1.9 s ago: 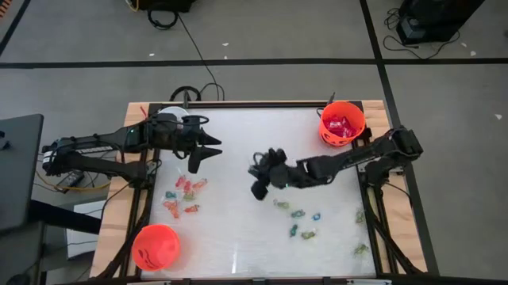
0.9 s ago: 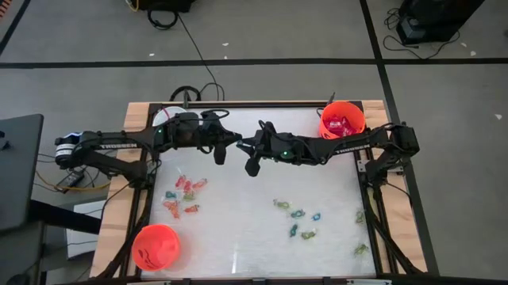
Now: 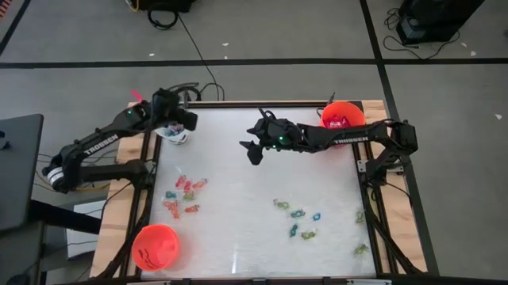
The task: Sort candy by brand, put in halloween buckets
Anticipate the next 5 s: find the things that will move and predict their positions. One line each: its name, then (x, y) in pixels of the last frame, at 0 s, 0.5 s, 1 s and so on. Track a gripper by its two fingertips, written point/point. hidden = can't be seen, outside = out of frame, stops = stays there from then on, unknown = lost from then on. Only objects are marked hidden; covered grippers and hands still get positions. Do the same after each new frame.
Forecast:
blue wrapped candy: (316, 216) (316, 216) (316, 216) (316, 216) (316, 216) hidden hidden hidden hidden hidden (235, 156)
teal wrapped candy: (298, 214) (298, 214) (298, 214) (298, 214) (298, 214) hidden hidden hidden (273, 219) stops
robot's left gripper: (186, 112)/(186, 112) (177, 113)/(178, 113) (175, 119)/(181, 120) (188, 110)/(194, 113) (205, 134)/(208, 139) (218, 161)/(218, 168) (218, 165)/(218, 172) (218, 163)/(219, 170) (222, 157)/(222, 164) (225, 152)/(225, 158) (237, 151)/(237, 157)
robot's right gripper: (240, 142)/(247, 131) (243, 140)/(249, 129) (247, 141)/(252, 130) (248, 153)/(253, 146) (275, 199)/(281, 191) (313, 226)/(314, 217) (314, 224)/(313, 216) (306, 218)/(306, 217) (255, 182)/(255, 181) (234, 158)/(234, 158) (232, 159)/(232, 158)

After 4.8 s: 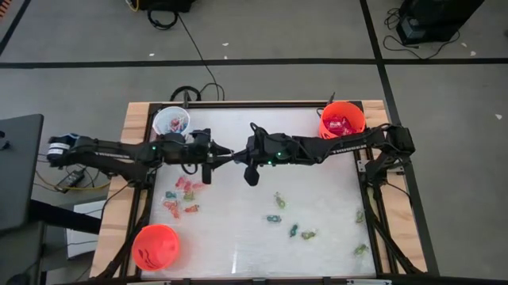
blue wrapped candy: (236, 160) (233, 150) (231, 141) (198, 115) hidden hidden hidden hidden hidden hidden hidden
robot's left gripper: (234, 152)/(234, 158) (237, 152)/(237, 153) (231, 134)/(231, 134) (198, 107)/(198, 107) (177, 104)/(177, 104) (181, 115)/(181, 115) (179, 125)/(181, 125) (174, 121)/(179, 124) (184, 121)/(187, 126) (190, 133)/(192, 138) (195, 130)/(197, 135)
robot's right gripper: (232, 158)/(232, 158) (232, 158)/(232, 158) (234, 155)/(237, 149) (239, 147)/(245, 138) (240, 140)/(245, 131) (243, 139)/(248, 130) (255, 148)/(260, 139) (263, 165)/(269, 158) (311, 202)/(319, 193) (353, 222)/(357, 210) (361, 225)/(363, 214)

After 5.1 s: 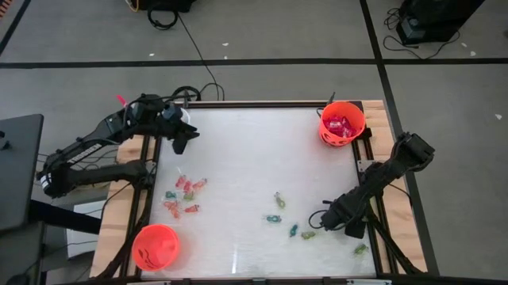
green wrapped candy: hidden hidden hidden hidden (230, 166) (221, 162) (212, 158) (209, 154) (209, 150) (192, 155) (180, 160)
robot's left gripper: (197, 130)/(199, 135) (202, 130)/(204, 134) (203, 132)/(205, 136) (207, 145)/(207, 149) (219, 152)/(217, 158) (217, 161)/(212, 173) (206, 153)/(202, 165) (214, 149)/(211, 161) (212, 146)/(211, 157) (207, 146)/(207, 147) (171, 182)/(171, 183)
robot's right gripper: (364, 224)/(367, 212) (361, 224)/(361, 223) (302, 212)/(302, 212) (246, 173)/(246, 173) (225, 175)/(225, 175) (212, 171)/(212, 171) (213, 161)/(213, 161) (211, 155)/(211, 155) (210, 147)/(210, 147) (211, 146)/(210, 145) (219, 177)/(222, 176)

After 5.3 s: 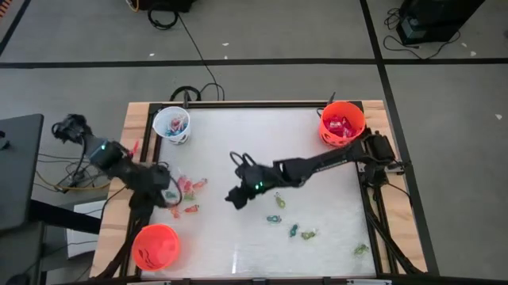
robot's left gripper: (166, 205)/(166, 206) (156, 230)/(156, 231) (164, 250)/(164, 251) (166, 245)/(166, 249) (160, 247)/(160, 254) (175, 243)/(176, 249) (182, 243)/(182, 248) (183, 240)/(183, 245) (199, 233)/(199, 239) (212, 230)/(210, 239) (223, 212)/(222, 224)
robot's right gripper: (225, 197)/(229, 195) (242, 220)/(247, 216) (259, 243)/(263, 237) (276, 240)/(280, 232) (281, 238)/(285, 230) (329, 252)/(331, 242) (363, 259)/(361, 249) (360, 253)/(359, 246) (308, 253)/(308, 252) (243, 235)/(243, 235) (226, 222)/(226, 221)

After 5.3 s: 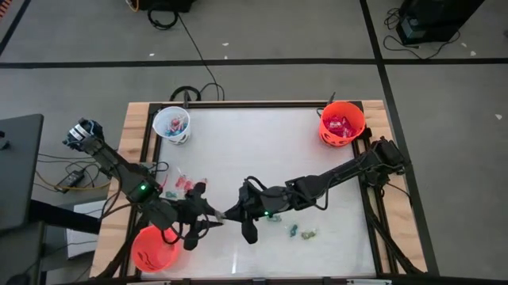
green wrapped candy: (221, 217) hidden hidden hidden hidden hidden hidden hidden (169, 237) stops
green wrapped candy: (308, 234) (308, 234) (308, 234) hidden hidden hidden hidden hidden (235, 222) stops
robot's left gripper: (223, 216)/(223, 225) (192, 227)/(192, 228) (149, 241)/(148, 242) (156, 240)/(156, 245) (154, 243)/(154, 253) (168, 244)/(167, 254) (196, 240)/(193, 250) (216, 226)/(215, 236) (234, 218)/(234, 229) (236, 217)/(236, 222) (235, 216)/(234, 229)
robot's right gripper: (222, 216)/(222, 216) (233, 220)/(235, 216) (266, 219)/(269, 214) (286, 228)/(290, 220) (311, 245)/(315, 232) (308, 239)/(309, 238) (265, 244)/(265, 244) (241, 230)/(241, 230) (233, 225)/(233, 225) stops

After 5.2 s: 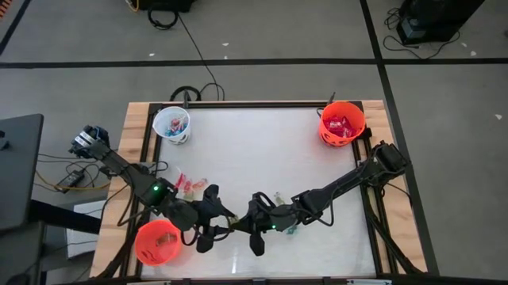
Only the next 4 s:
robot's left gripper: (235, 215)/(234, 230) (234, 224)/(234, 224) (210, 216)/(210, 216) (165, 238)/(165, 238) (161, 231)/(162, 233) (159, 237)/(160, 243) (163, 238)/(163, 242) (169, 233)/(169, 237) (185, 230)/(185, 234)
robot's right gripper: (231, 228)/(231, 228) (231, 228)/(231, 228) (249, 228)/(251, 222) (275, 228)/(278, 223) (287, 232)/(290, 224) (294, 234)/(297, 219) (298, 246)/(298, 232) (301, 249)/(298, 236) (287, 239)/(287, 238)

